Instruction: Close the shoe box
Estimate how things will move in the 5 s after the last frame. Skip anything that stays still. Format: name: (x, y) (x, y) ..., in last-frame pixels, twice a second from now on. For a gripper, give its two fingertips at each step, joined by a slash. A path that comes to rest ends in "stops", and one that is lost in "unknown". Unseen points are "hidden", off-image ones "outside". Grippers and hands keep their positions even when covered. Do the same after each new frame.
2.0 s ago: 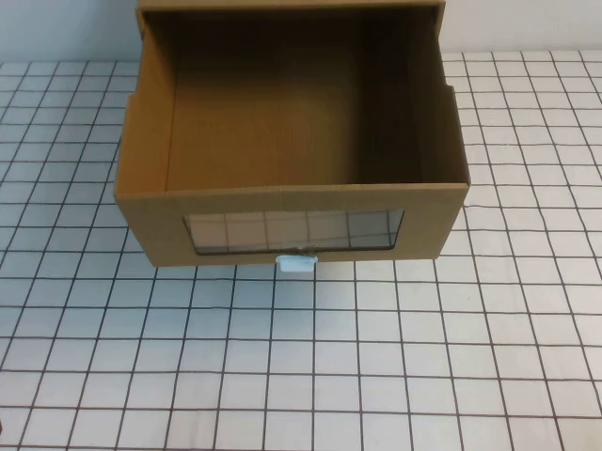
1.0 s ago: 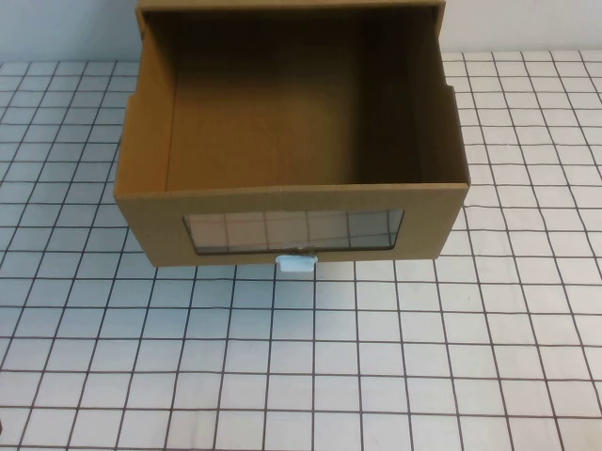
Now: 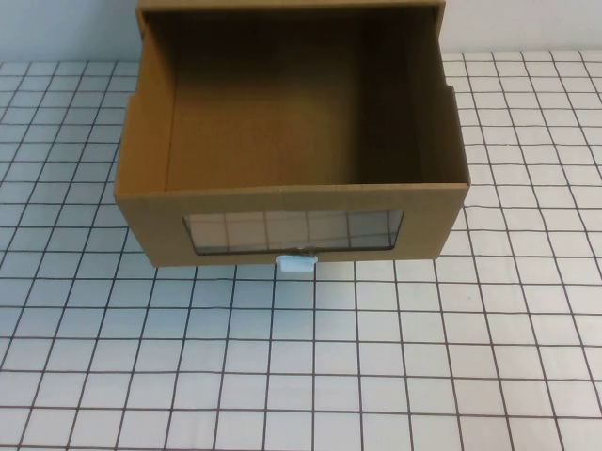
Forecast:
brown cardboard shoe box drawer: (293, 138) (293, 138) (293, 138) (293, 138) (293, 138) (293, 138) (293, 139) (293, 136) (294, 108) (294, 90) (293, 75)
robot's right gripper: outside outside outside outside outside (436, 148)/(436, 148) (254, 354)/(254, 354) (260, 285)/(260, 285) (226, 187)/(226, 187) (226, 144)/(226, 144) (232, 131)/(232, 131)

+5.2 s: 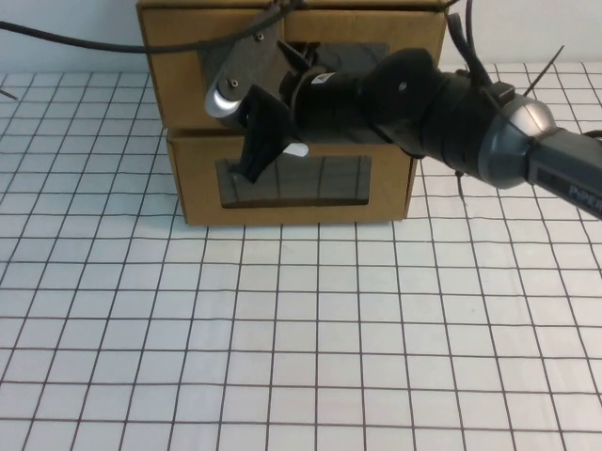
robot's left gripper: outside outside outside outside outside (0, 374)/(0, 374) outside outside outside stops
robot's right gripper: (225, 110)/(225, 110) (210, 73)/(210, 73) outside outside outside outside outside outside outside outside outside

